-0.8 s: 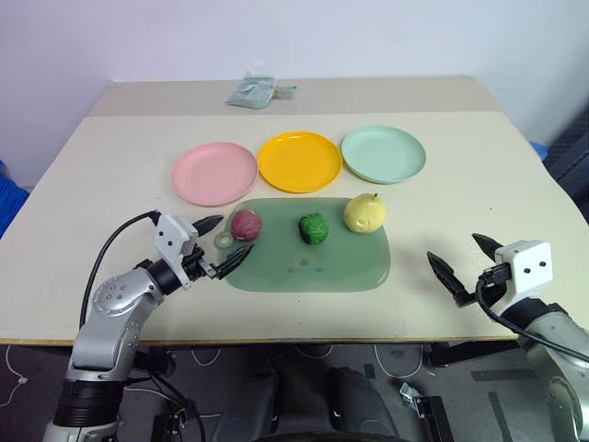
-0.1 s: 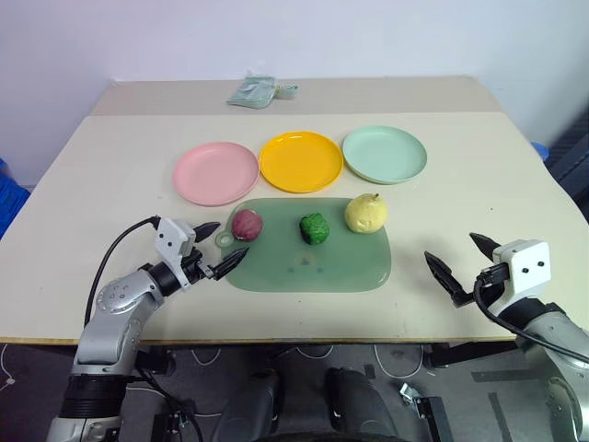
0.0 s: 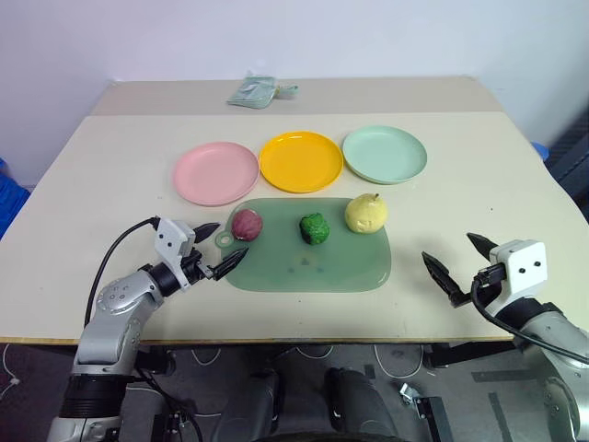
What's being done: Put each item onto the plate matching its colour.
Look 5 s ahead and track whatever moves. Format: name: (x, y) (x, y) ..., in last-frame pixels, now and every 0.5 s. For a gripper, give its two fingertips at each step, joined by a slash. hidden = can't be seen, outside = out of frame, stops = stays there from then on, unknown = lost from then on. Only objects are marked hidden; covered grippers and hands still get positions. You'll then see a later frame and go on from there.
purple-red round fruit: (246, 225) (246, 225) (245, 223) (223, 191) (220, 175) (230, 178) (233, 173) (237, 170) stops
left gripper: (220, 224)/(248, 248) (226, 203)/(259, 216) (233, 209)/(262, 219) (214, 182)/(238, 187) (239, 164)/(267, 175) (281, 178)/(308, 199) (286, 192)/(307, 221) (259, 201)/(278, 233) (244, 212)/(260, 250) (242, 213)/(260, 251) (240, 214)/(260, 252)
right gripper: (467, 233)/(421, 251) (426, 204)/(388, 236) (397, 206)/(365, 242) (386, 203)/(354, 242) (391, 202)/(358, 239) (398, 203)/(362, 236) (391, 201)/(356, 235) (360, 212)/(329, 243) (338, 213)/(306, 240) (331, 216)/(303, 236) (324, 219)/(300, 232)

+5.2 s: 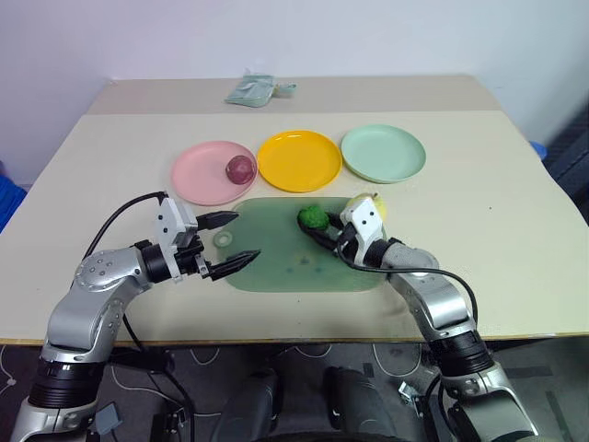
green broccoli: (313, 220) (339, 199) (366, 178) (384, 166) (384, 166) (384, 166) (384, 166) (384, 166) hidden (383, 166) (380, 165)
yellow pear: (365, 214) (363, 213) (360, 212) (359, 212) (359, 212) (359, 212) (355, 213) (351, 208) (321, 144) (289, 157) (287, 157)
left gripper: (239, 214)/(260, 250) (239, 202)/(264, 237) (238, 190)/(268, 224) (244, 184)/(274, 217) (252, 193)/(278, 228) (260, 203)/(282, 239) (261, 197)/(285, 236) (253, 199)/(280, 235) (237, 205)/(266, 238) (220, 202)/(252, 235) (225, 203)/(256, 236)
right gripper: (325, 213)/(300, 225) (350, 187)/(324, 195) (375, 160)/(349, 165) (410, 115)/(375, 138) (404, 153)/(370, 176) (398, 192)/(365, 214) (373, 199)/(345, 219) (365, 196)/(339, 214) (339, 133)/(310, 151) (329, 154)/(301, 175) (380, 193)/(352, 223)

